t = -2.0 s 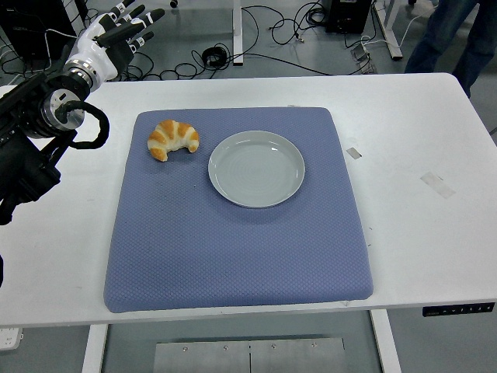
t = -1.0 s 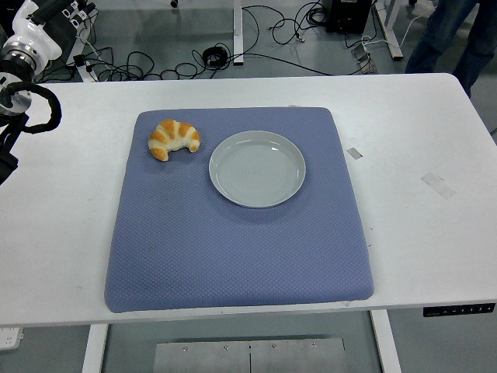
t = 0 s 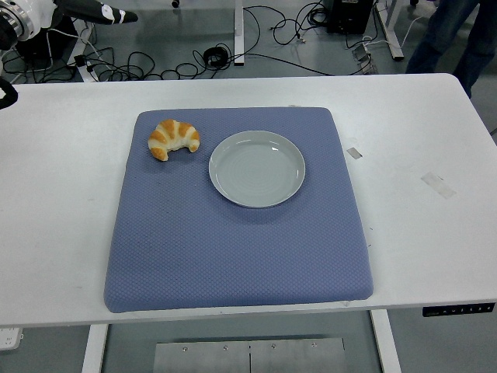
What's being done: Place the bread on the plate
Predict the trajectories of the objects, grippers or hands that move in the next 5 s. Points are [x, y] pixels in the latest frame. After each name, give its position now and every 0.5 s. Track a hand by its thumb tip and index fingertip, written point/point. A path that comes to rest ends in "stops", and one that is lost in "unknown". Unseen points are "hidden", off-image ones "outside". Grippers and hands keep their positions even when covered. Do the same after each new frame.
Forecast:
white and black robot hand: [136, 17]/[101, 0] [133, 87]/[148, 27] [155, 132]/[177, 80] [168, 144]/[187, 96] [165, 148]/[182, 107] [171, 148]/[186, 113] [170, 136]/[183, 119] [172, 121]/[185, 98] [165, 141]/[181, 92] [175, 151]/[191, 106] [178, 151]/[190, 119]

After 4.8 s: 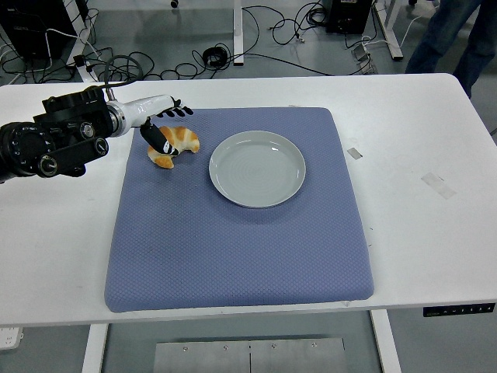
croissant: [173, 145] [171, 148] [192, 140] [223, 139] [251, 147] [253, 153] [253, 157] stops
white and black robot hand: [178, 154]/[192, 113] [177, 147]/[188, 128] [199, 138]/[208, 123] [230, 135]/[240, 124] [260, 143]/[270, 133] [262, 149]/[273, 139] [258, 158]/[276, 131] [253, 138]/[273, 89] [235, 83]/[231, 32] [207, 35]/[179, 1] [167, 12]/[132, 0]

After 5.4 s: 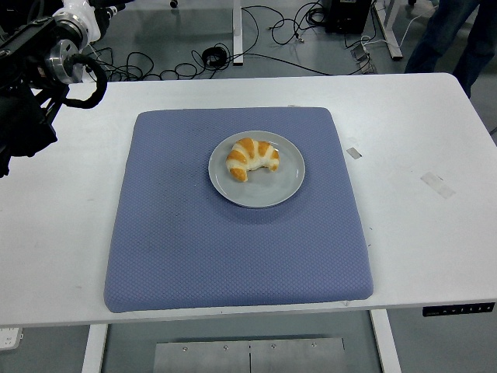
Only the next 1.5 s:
white and black robot hand: [132, 0]/[97, 0] [122, 2]/[86, 0] [153, 8]/[119, 1] [169, 1]/[130, 0]

